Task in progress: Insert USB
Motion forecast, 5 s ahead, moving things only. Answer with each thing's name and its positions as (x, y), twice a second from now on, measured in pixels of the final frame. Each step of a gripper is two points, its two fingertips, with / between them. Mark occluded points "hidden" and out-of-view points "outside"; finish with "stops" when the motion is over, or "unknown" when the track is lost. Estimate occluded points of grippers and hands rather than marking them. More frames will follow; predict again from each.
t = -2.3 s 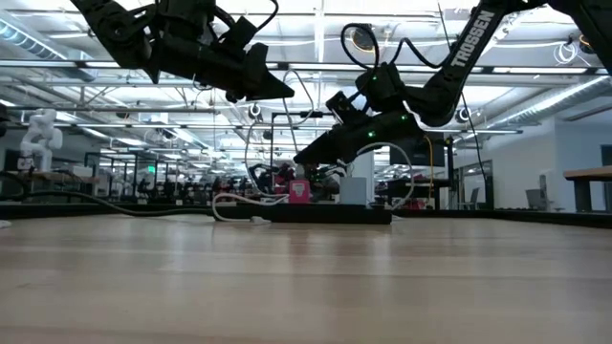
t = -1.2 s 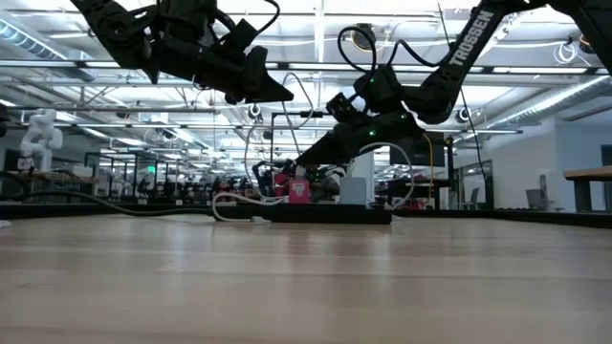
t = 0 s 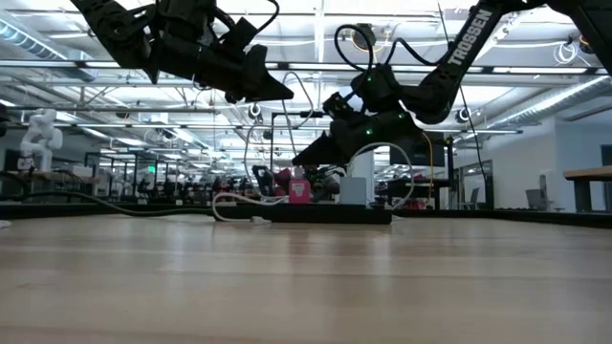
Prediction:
white USB cable: (262, 160) (262, 161) (260, 163) (255, 161) (251, 160) (251, 154) (244, 151) (244, 146) (245, 140) (245, 136) (245, 135)
white charger cord: (387, 178) (386, 178) (386, 178) (391, 173) (396, 169) stops
robot's left gripper: (291, 94)/(292, 94) (291, 96)/(291, 96) (288, 104)/(288, 103) (287, 105)/(288, 105) (291, 93)/(291, 93) (293, 84)/(294, 83) (286, 75)/(286, 74) (285, 41)/(285, 41) (286, 35)/(286, 34) (287, 32)/(287, 31) (288, 30)/(289, 30)
robot's right gripper: (295, 169)/(295, 169) (298, 180)/(298, 180) (301, 184)/(301, 184) (293, 186)/(293, 186) (290, 170)/(290, 170) (300, 136)/(301, 140) (328, 109)/(335, 109) (318, 90)/(327, 89) (293, 88)/(302, 87) (296, 80)/(299, 79) (303, 89)/(316, 86)

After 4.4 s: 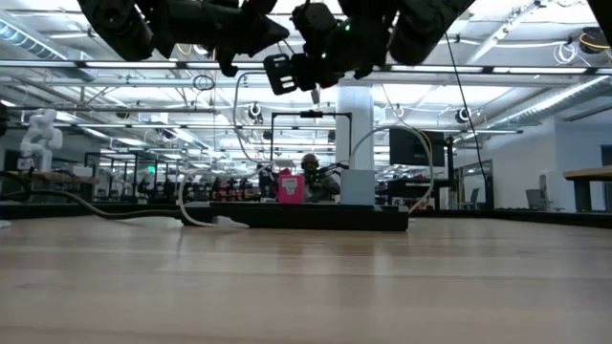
robot's left gripper: (287, 32)/(287, 31) (288, 30)/(288, 30) (289, 28)/(289, 27) (291, 27)/(291, 27) (298, 29)/(299, 29) (291, 59)/(291, 59) (272, 51)/(272, 50) (274, 43)/(274, 43) (273, 44)/(273, 43) (281, 38)/(281, 38) (286, 18)/(287, 17)
robot's right gripper: (296, 82)/(297, 82) (302, 87)/(314, 84) (306, 90)/(317, 89) (302, 87)/(303, 87) (291, 103)/(291, 103) (286, 138)/(286, 138) (276, 133)/(276, 134) (281, 120)/(281, 126) (339, 112)/(344, 114) (316, 84)/(325, 87) (307, 71)/(322, 70)

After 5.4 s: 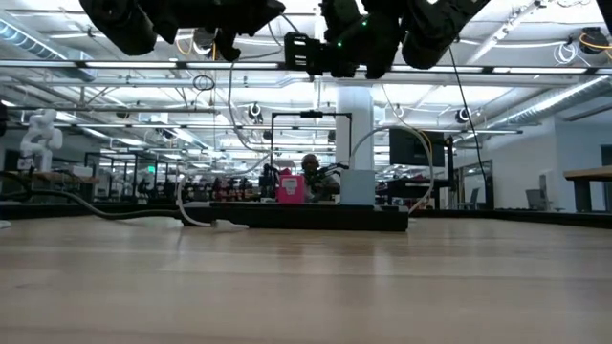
white USB cable: (241, 122) (241, 122) (242, 121) (244, 122) (242, 128) (240, 156) (236, 166) stops
robot's left gripper: (283, 6)/(283, 5) (284, 5)/(285, 4) (286, 3)/(286, 2) (293, 12)/(293, 11) (282, 14)/(283, 13) (272, 68)/(272, 68) (262, 85)/(263, 85) (257, 95)/(257, 95) (256, 97)/(256, 97) stops
robot's right gripper: (307, 68)/(318, 68) (310, 62)/(316, 63) (311, 56)/(316, 57) (312, 50)/(312, 50) (311, 73)/(311, 73) (298, 129)/(298, 129) (294, 151)/(294, 151) (290, 161)/(290, 161) (295, 165)/(295, 165) (295, 174)/(295, 174) (295, 192)/(295, 192)

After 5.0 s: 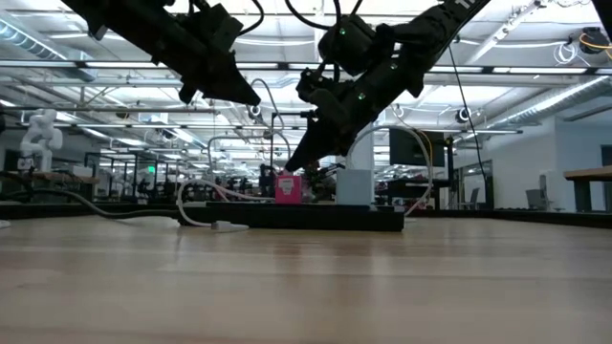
black power strip: (292, 216) (293, 216) (298, 217) (295, 216) (292, 216) (292, 216) (292, 216) (284, 215) (284, 212) (284, 212) (267, 212)
pink charger: (288, 189) (289, 189) (294, 189) (292, 189) (289, 189) (289, 189) (289, 189) (284, 190) (284, 191) (284, 191) (268, 191)
white charger: (354, 187) (355, 187) (361, 187) (358, 187) (354, 187) (354, 187) (354, 187) (337, 188) (332, 191) (332, 191) (314, 191)
white USB cable: (234, 169) (235, 169) (237, 169) (236, 169) (235, 165) (235, 170) (234, 175) (237, 182) (242, 185) (242, 185) (228, 186)
white charger cord: (397, 168) (398, 168) (403, 168) (400, 168) (397, 168) (397, 168) (397, 168) (387, 174) (378, 182) (377, 183) (361, 188)
robot's left gripper: (257, 102)/(257, 102) (257, 105)/(257, 105) (257, 106)/(257, 105) (257, 105)/(257, 105) (266, 84)/(273, 79) (255, 51)/(263, 45) (209, 82)/(209, 82) (203, 68)/(203, 68) (200, 62)/(200, 62) (193, 56)/(193, 56) (193, 56)/(193, 56)
robot's right gripper: (296, 193)/(296, 193) (299, 195)/(299, 196) (298, 180)/(300, 181) (313, 136)/(316, 142) (320, 107)/(322, 117) (324, 98)/(324, 110) (293, 163)/(293, 165) (272, 208)/(272, 208) (282, 153)/(282, 153) (363, 202)/(363, 202) (319, 208)/(319, 208)

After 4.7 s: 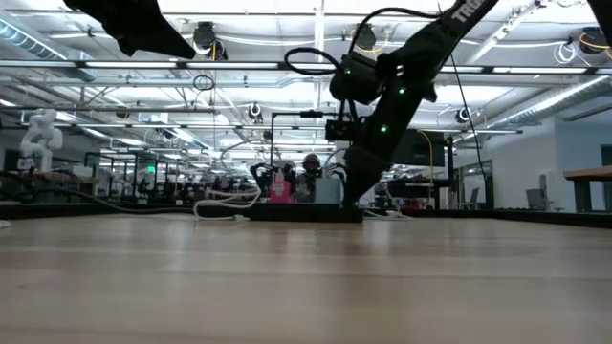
black power strip: (280, 212) (256, 212) (232, 211) (229, 211) (206, 210) (191, 209) stops
pink charger: (280, 191) (257, 191) (234, 191) (231, 191) (210, 190) (196, 190) stops
white charger: (327, 191) (303, 191) (279, 190) (275, 190) (252, 190) (238, 190) stops
white USB cable: (239, 185) (218, 186) (196, 186) (193, 187) (174, 189) (163, 190) stops
white charger cord: (369, 186) (355, 189) (340, 191) (338, 191) (326, 191) (318, 191) stops
robot's left gripper: (193, 56)/(193, 55) (190, 61)/(190, 61) (209, 130)/(210, 130) (259, 172)/(259, 172) (236, 203)/(236, 203) (214, 176)/(214, 176) (199, 108)/(199, 107) (195, 138)/(195, 138) (157, 165)/(157, 165) (165, 163)/(165, 163) (169, 161)/(168, 161)
robot's right gripper: (347, 207)/(347, 207) (294, 205)/(294, 205) (310, 140)/(311, 140) (360, 146)/(360, 146) (364, 151)/(364, 151) (379, 149)/(379, 149) (501, 133)/(501, 133) outside outside outside outside

